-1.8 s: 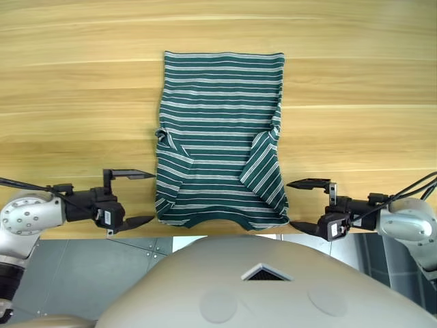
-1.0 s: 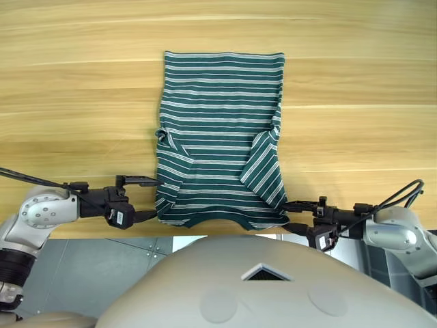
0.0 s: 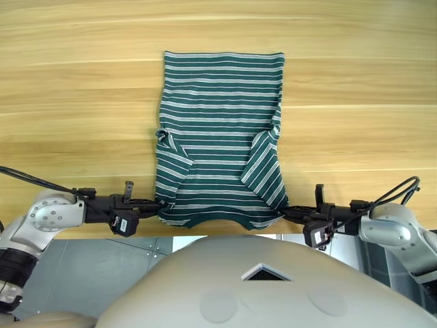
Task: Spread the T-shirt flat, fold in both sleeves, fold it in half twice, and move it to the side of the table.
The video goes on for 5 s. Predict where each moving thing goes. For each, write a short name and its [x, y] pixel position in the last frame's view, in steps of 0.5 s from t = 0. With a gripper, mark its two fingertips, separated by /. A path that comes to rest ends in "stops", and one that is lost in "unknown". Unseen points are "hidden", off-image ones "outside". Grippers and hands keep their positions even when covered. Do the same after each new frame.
green striped T-shirt: [221, 139] [221, 141] [225, 152] [223, 139] [224, 114] [223, 101] [223, 97] [224, 96] [224, 142] [223, 154] [233, 138]
left gripper: [165, 204]/[164, 207] [168, 206]/[167, 209] [170, 212]/[169, 215] [173, 177]/[173, 182] [166, 74]/[168, 79] [167, 61]/[169, 65] [154, 44]/[163, 45] [113, 20]/[124, 15] [71, 4]/[91, 2] [80, 1]/[105, 1] [110, 11]/[137, 23]
right gripper: [279, 210]/[281, 214] [283, 208]/[283, 211] [298, 214]/[298, 217] [290, 160]/[290, 163] [294, 89]/[294, 92] [291, 70]/[290, 74] [298, 52]/[287, 57] [287, 77]/[267, 105] [240, 154]/[238, 194] [192, 104]/[192, 143] [223, 52]/[205, 90]

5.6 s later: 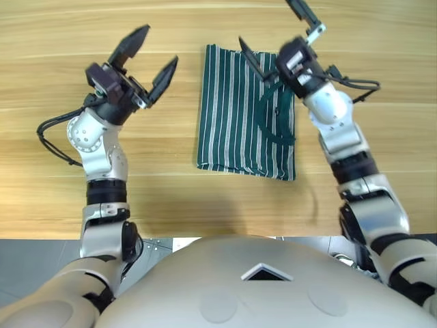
green striped T-shirt: [247, 113] [246, 115] [244, 115] [244, 115] [244, 115] [240, 119] [234, 132] [234, 160] [236, 163] [236, 141] [234, 126]
left gripper: [150, 25]/[178, 56] [201, 168]/[199, 199] [206, 149]/[205, 188] [208, 137]/[207, 171] [206, 153]/[206, 166] [205, 169]/[205, 173] [203, 186]/[203, 189] [197, 210]/[197, 213] [192, 189]/[193, 192] [194, 122]/[196, 126] [197, 86]/[199, 88]
right gripper: [284, 0]/[239, 36] [279, 176]/[285, 208] [283, 156]/[285, 187] [280, 152]/[281, 183] [277, 159]/[278, 176] [278, 168]/[278, 175] [281, 178]/[281, 181] [285, 206]/[285, 210] [285, 187]/[285, 191] [280, 129]/[279, 132] [286, 96]/[282, 99]

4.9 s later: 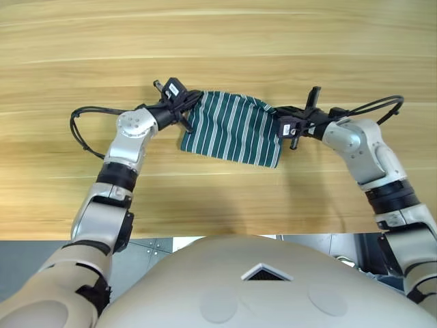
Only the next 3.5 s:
green striped T-shirt: [234, 128] [237, 118] [238, 115] [277, 104] [364, 86] [385, 99] [391, 103] [391, 103]
left gripper: [201, 92]/[203, 94] [184, 69]/[187, 71] [143, 24]/[152, 23] [152, 29]/[156, 31] [150, 39]/[154, 41] [132, 54]/[135, 55] [127, 66]/[132, 66] [119, 71]/[136, 70]
right gripper: [273, 109]/[272, 113] [322, 60]/[310, 59] [298, 34]/[280, 42] [258, 86]/[254, 97] [364, 41]/[355, 43] [418, 9]/[397, 9] [338, 27]/[322, 36] [318, 39]/[298, 56]

